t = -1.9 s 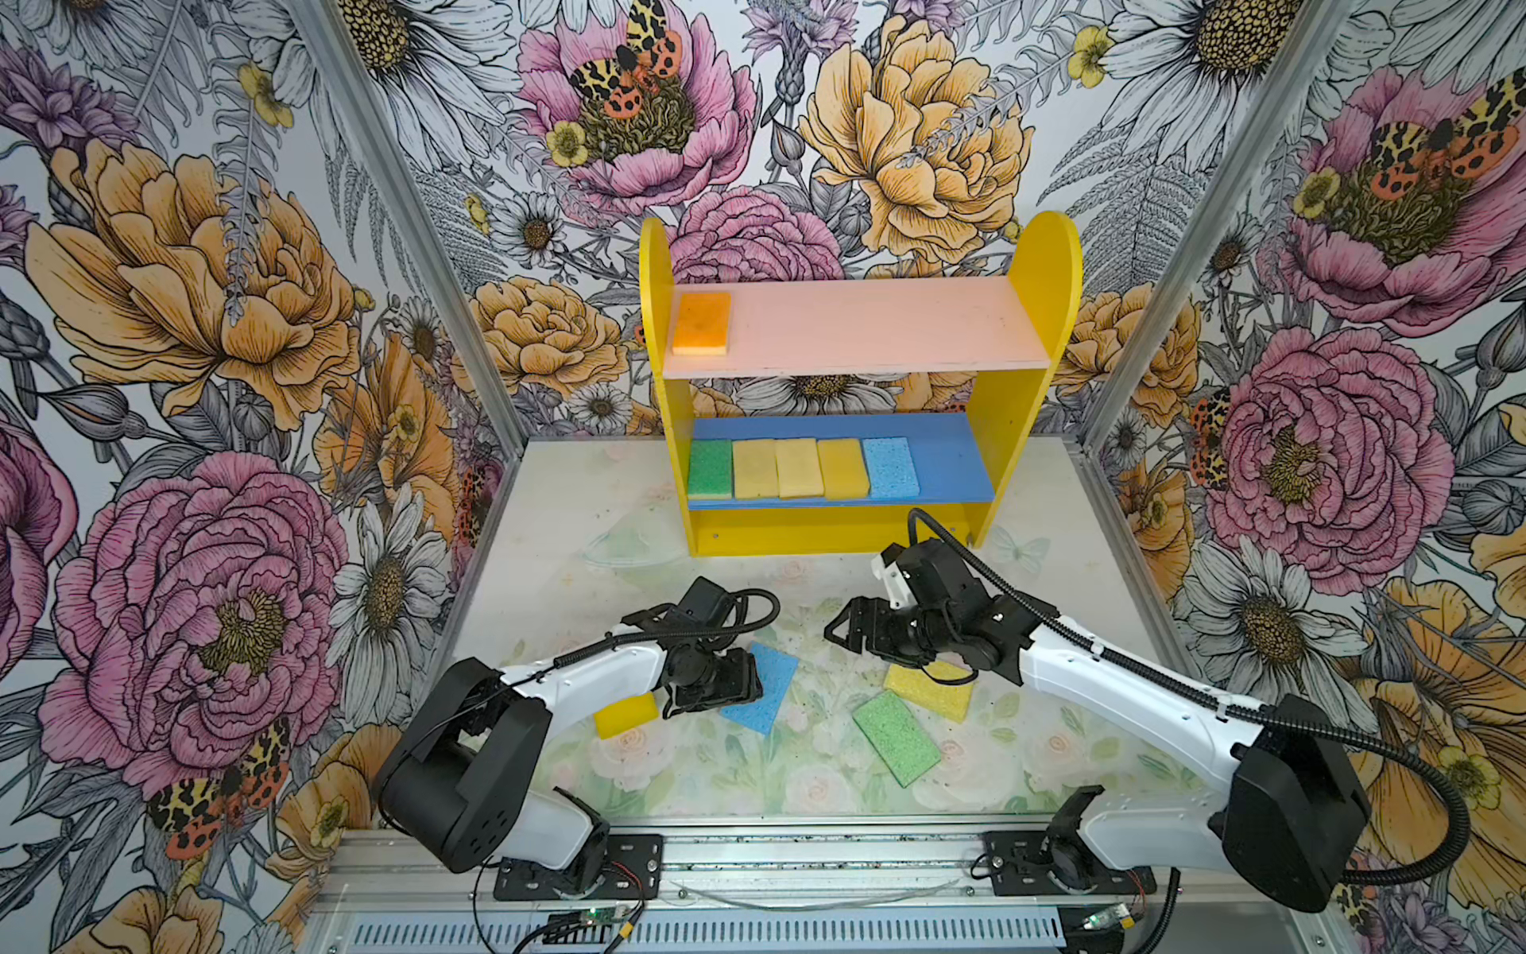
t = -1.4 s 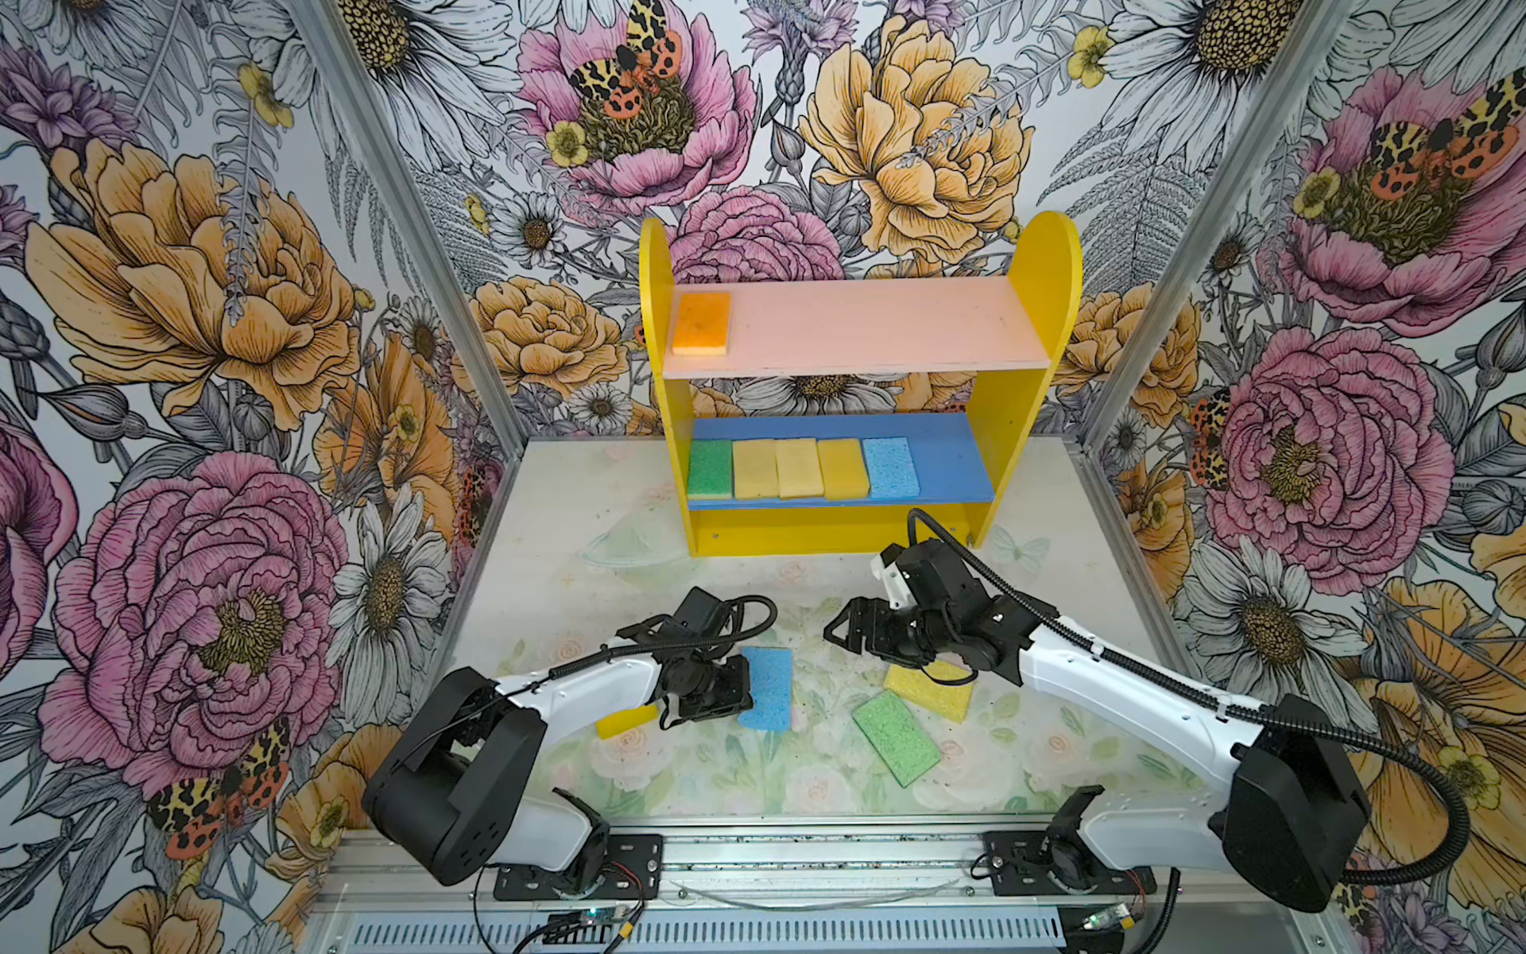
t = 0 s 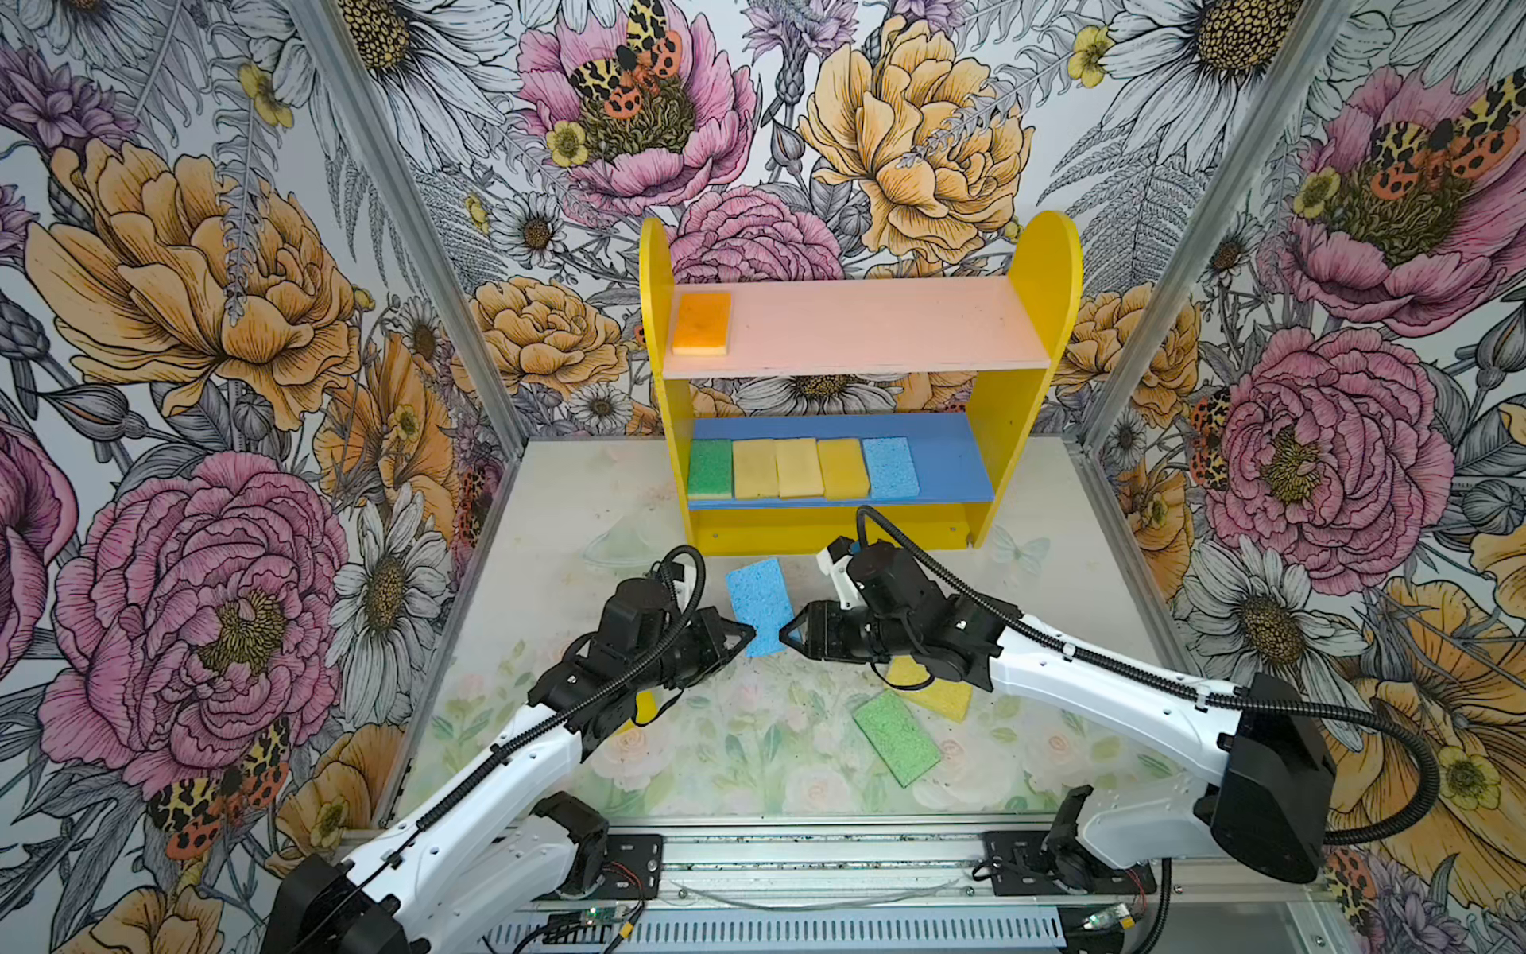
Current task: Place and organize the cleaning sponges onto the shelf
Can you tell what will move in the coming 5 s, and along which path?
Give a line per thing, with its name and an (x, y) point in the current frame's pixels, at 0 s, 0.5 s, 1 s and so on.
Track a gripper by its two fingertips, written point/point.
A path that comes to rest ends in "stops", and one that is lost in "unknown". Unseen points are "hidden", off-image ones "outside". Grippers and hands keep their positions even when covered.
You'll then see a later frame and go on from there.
blue sponge: (761, 606) (761, 606) (751, 537) (760, 366) (762, 304) (762, 314) (761, 325) stops
robot's left gripper: (751, 633)/(753, 631) (750, 634)/(753, 632) (690, 618)/(725, 589) (636, 632)/(676, 600) (645, 645)/(685, 615) (647, 653)/(687, 622) (647, 657)/(687, 626) (645, 664)/(686, 632) (645, 664)/(686, 633) (644, 666)/(686, 635) (641, 651)/(683, 621)
robot's right gripper: (781, 636)/(805, 639) (791, 635)/(792, 635) (784, 570)/(784, 570) (787, 386)/(788, 387) (794, 342)/(795, 342) (787, 339)/(792, 343) (782, 333)/(800, 346) (789, 310)/(806, 325) (756, 321)/(775, 337) (755, 315)/(774, 331) (774, 319)/(805, 328)

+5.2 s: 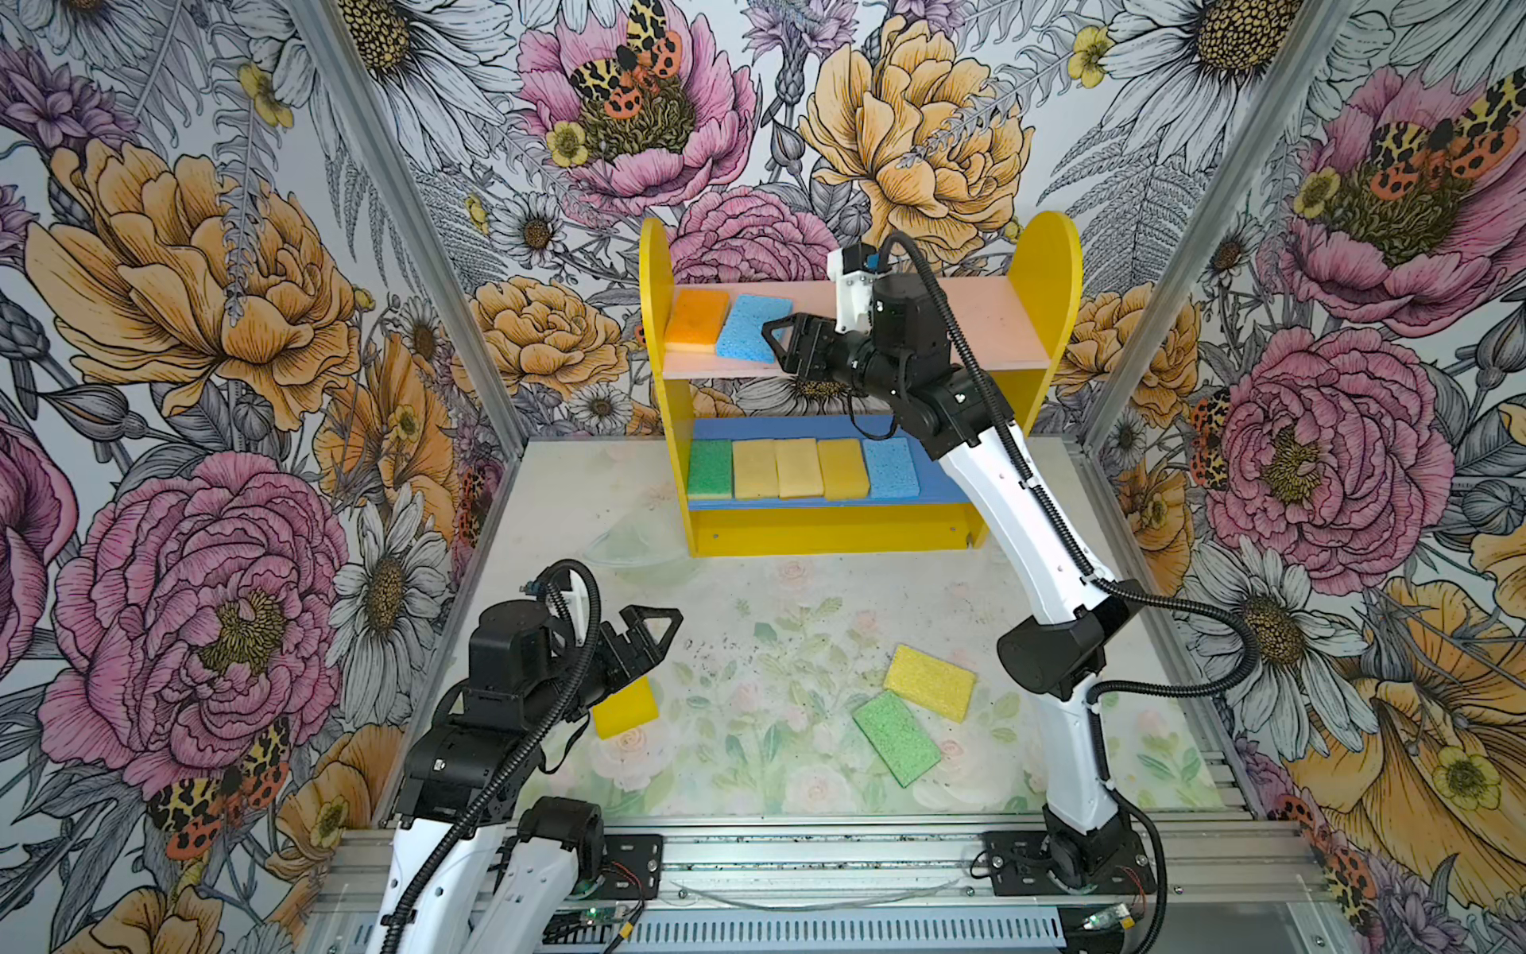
bright yellow sponge: (622, 704) (622, 704) (623, 703) (625, 701) (625, 702) (643, 688) (715, 654) (718, 650) (699, 651) (712, 643) (728, 633)
robot's left gripper: (636, 647)/(679, 615) (606, 674)/(650, 628) (610, 742)/(642, 680) (604, 757)/(638, 692) (596, 759)/(633, 695) (595, 716)/(638, 662) (725, 673)/(780, 644) (676, 649)/(727, 622) (663, 670)/(704, 653) (691, 663)/(699, 659) (718, 647)/(723, 644)
robot's right gripper: (769, 326)/(805, 331) (738, 441)/(777, 426) (810, 611)/(846, 602) (806, 614)/(841, 607) (818, 629)/(852, 625) (839, 624)/(872, 622) (843, 621)/(876, 622) (844, 619)/(876, 623) (840, 609)/(872, 616) (840, 608)/(872, 617) (824, 607)/(855, 614)

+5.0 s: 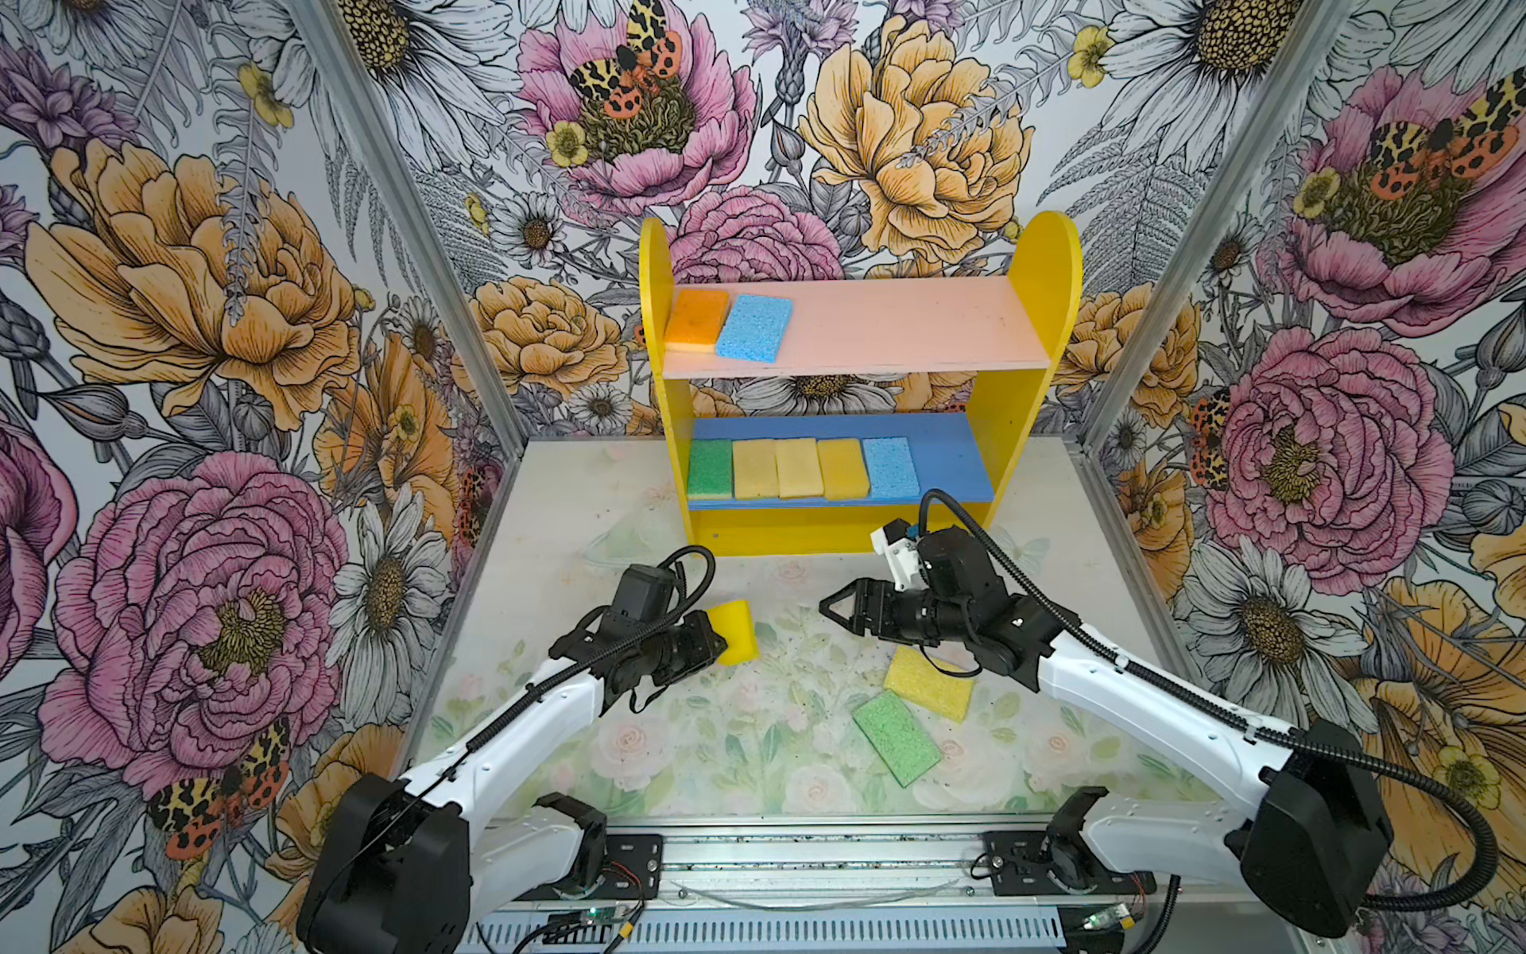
bright yellow sponge: (730, 632) (756, 624) (766, 615) (771, 612) (773, 610) (776, 604) (792, 521) (815, 381) (818, 320) stops
robot's left gripper: (721, 647)/(726, 644) (749, 641)/(754, 638) (759, 632)/(764, 629) (766, 630)/(771, 628) (760, 632)/(779, 622) (719, 619)/(762, 592) (660, 624)/(695, 590) (668, 648)/(704, 615) stops
robot's right gripper: (820, 608)/(851, 615) (782, 632)/(806, 633) (776, 642)/(795, 642) (785, 635)/(802, 635) (795, 632)/(796, 632) (800, 629)/(801, 629) (805, 569)/(806, 569) (854, 378)/(855, 378) (832, 348)/(832, 348) (832, 330)/(842, 335) (829, 327)/(848, 336)

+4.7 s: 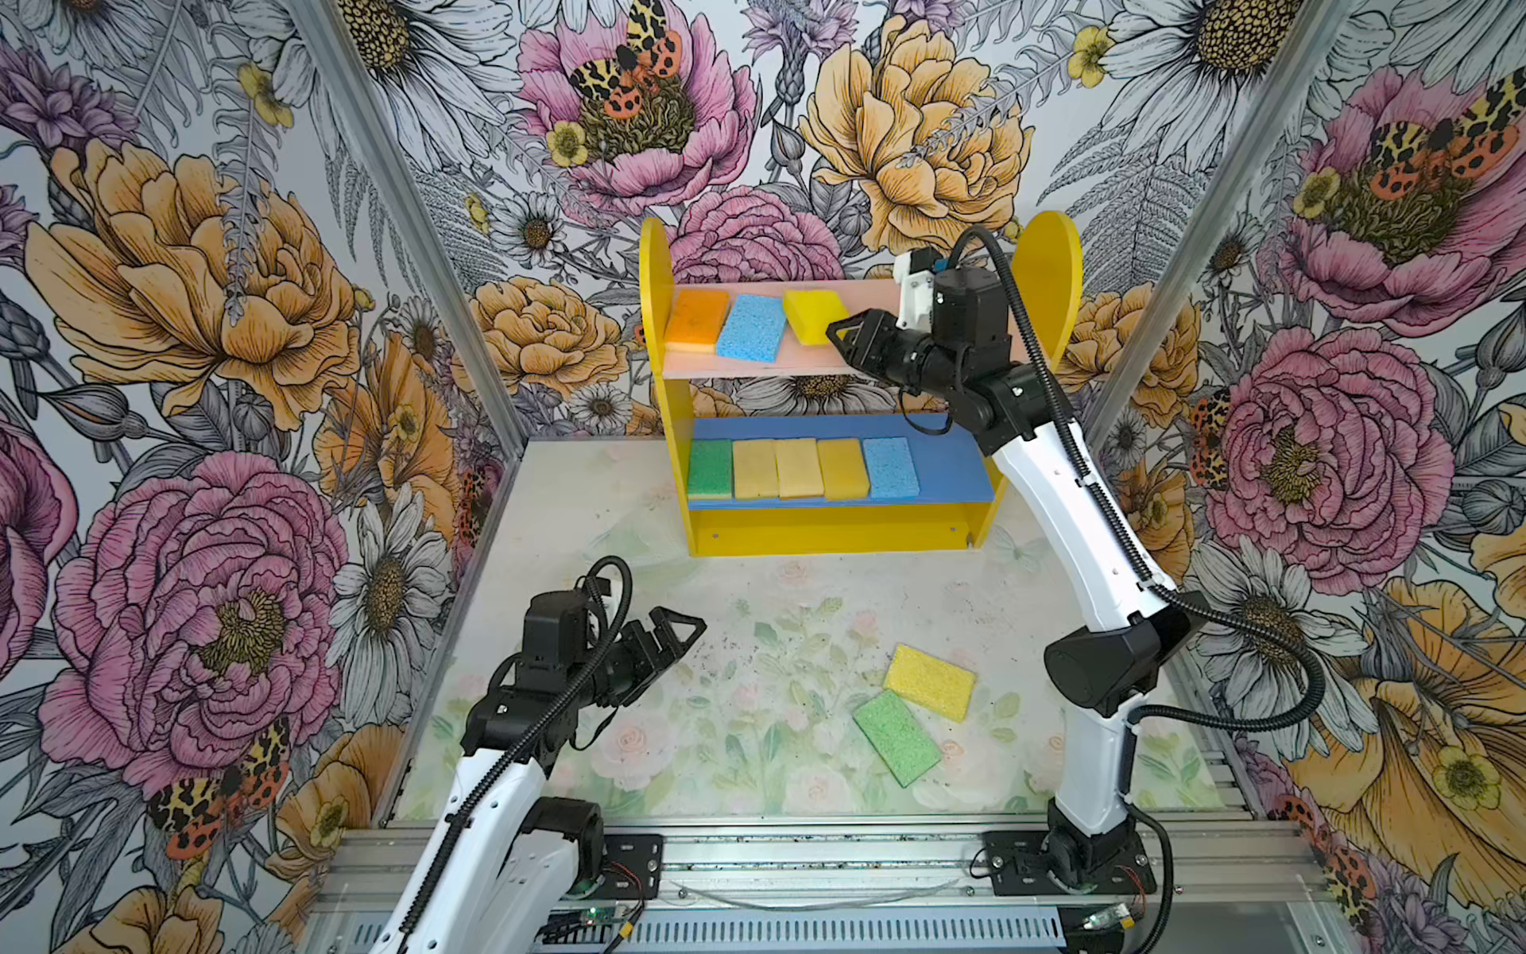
robot's right gripper: (830, 328)/(845, 336) (835, 321)/(861, 334) (848, 304)/(869, 316) (834, 312)/(849, 321) (834, 325)/(835, 325) (835, 327)/(836, 328) (850, 331)/(851, 331) (833, 316)/(841, 321) (826, 317)/(844, 326) (827, 330)/(832, 332) (846, 328)/(847, 329)

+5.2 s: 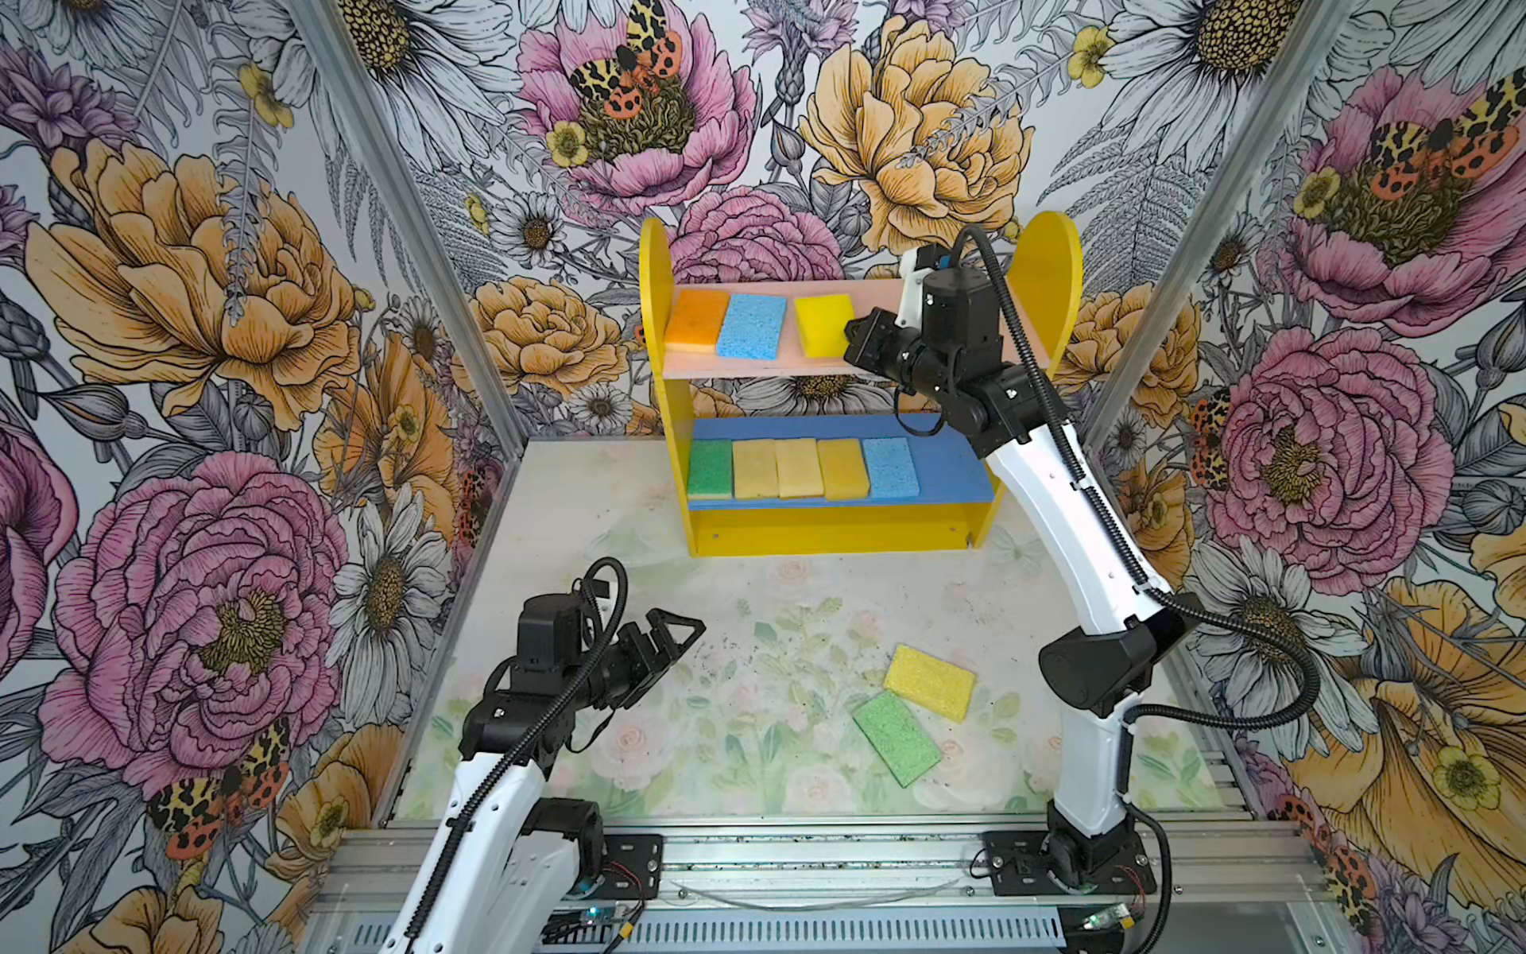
robot's left gripper: (668, 662)/(702, 627) (670, 662)/(703, 627) (670, 662)/(703, 627) (670, 661)/(702, 627) (669, 658)/(700, 626) (696, 671)/(732, 647) (744, 700)/(786, 679) (764, 710)/(807, 688) (760, 701)/(801, 679) (762, 709)/(802, 686) (788, 731)/(831, 709)
robot's right gripper: (851, 325)/(852, 325) (830, 324)/(849, 332) (811, 331)/(834, 340) (825, 332)/(860, 345) (864, 362)/(901, 374) (883, 542)/(917, 549) (887, 675)/(927, 680) (889, 739)/(926, 737) (898, 747)/(929, 744) (912, 735)/(913, 735) (896, 728)/(929, 726)

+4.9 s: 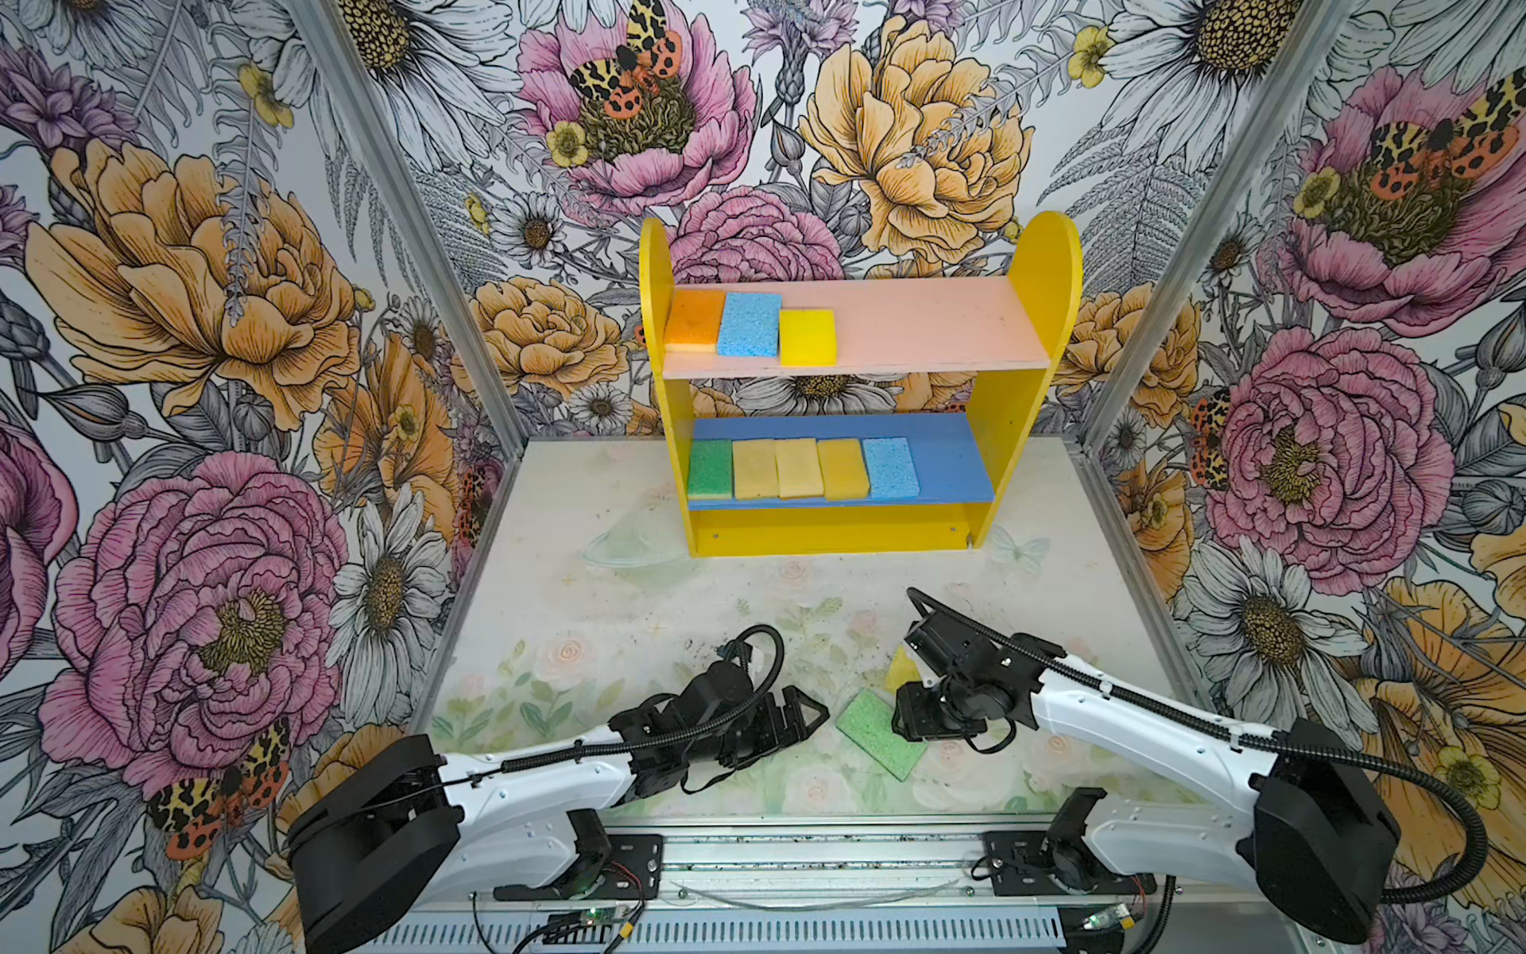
light green sponge: (882, 732) (881, 730) (867, 715) (839, 690) (819, 665) (796, 630) (796, 632) (789, 630) (837, 485) (868, 371) (873, 303)
robot's left gripper: (783, 734)/(827, 713) (789, 726)/(831, 705) (790, 726)/(832, 705) (805, 691)/(836, 675) (797, 663)/(800, 661) (784, 626)/(786, 624) (782, 627)/(784, 625) (776, 624)/(777, 623) (726, 617)/(747, 603) (675, 634)/(702, 618) (667, 641)/(695, 619)
robot's right gripper: (895, 727)/(925, 725) (900, 734)/(930, 730) (903, 731)/(903, 731) (861, 695)/(862, 695) (846, 686)/(864, 687) (820, 669)/(840, 669) (818, 654)/(827, 655) (822, 655)/(824, 655) (858, 560)/(858, 561) (926, 379)/(927, 379) (898, 340)/(899, 340)

